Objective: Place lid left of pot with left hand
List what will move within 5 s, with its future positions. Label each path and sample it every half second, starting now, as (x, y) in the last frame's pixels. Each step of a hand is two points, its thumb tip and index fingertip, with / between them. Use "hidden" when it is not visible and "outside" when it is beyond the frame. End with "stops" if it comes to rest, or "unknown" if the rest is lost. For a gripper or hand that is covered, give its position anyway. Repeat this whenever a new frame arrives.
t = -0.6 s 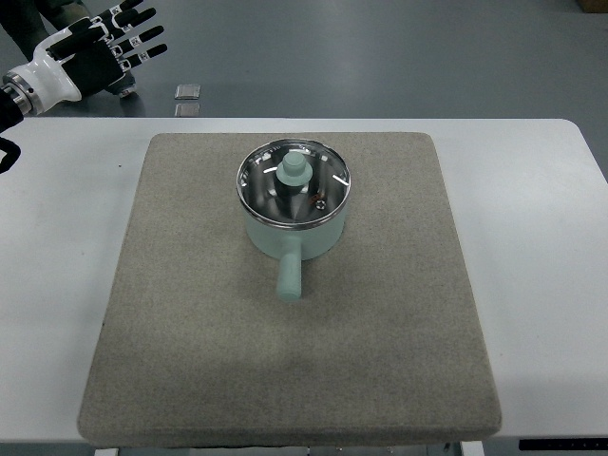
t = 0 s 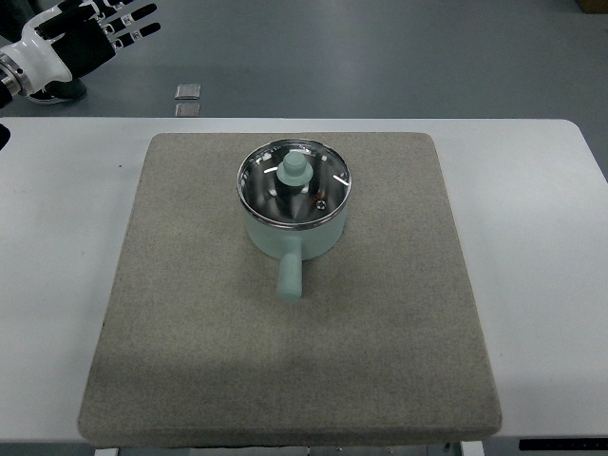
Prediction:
white and black robot hand: (93, 10)/(125, 0) (136, 52)/(167, 13) (180, 93)/(209, 27) (215, 126)/(253, 55) (244, 153)/(299, 93) (274, 180)/(345, 130) (272, 178)/(329, 143) (271, 176)/(313, 155) (277, 173)/(307, 161) (278, 173)/(304, 164) (277, 161)/(302, 152)

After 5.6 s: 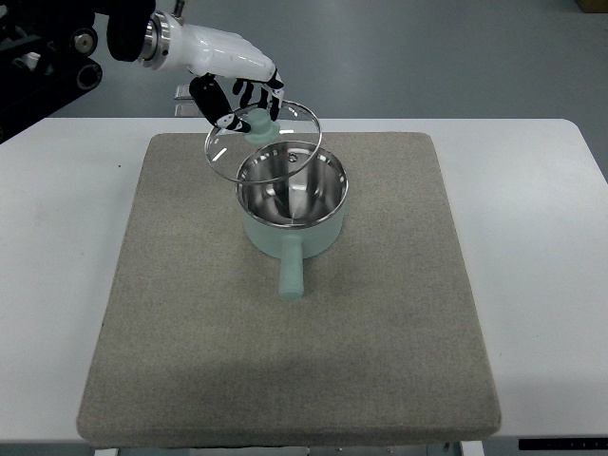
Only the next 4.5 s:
glass lid with mint green knob: (263, 142) (170, 125) (161, 163) (178, 182) (182, 189) stops
white and black robot hand: (248, 129)/(274, 119) (154, 115)/(177, 101) (145, 155)/(167, 140) (153, 174)/(186, 143) (158, 161)/(187, 93) (150, 86)/(146, 25) (108, 34)/(103, 0) (91, 20)/(83, 0) (88, 22)/(82, 2) (88, 27)/(85, 4)

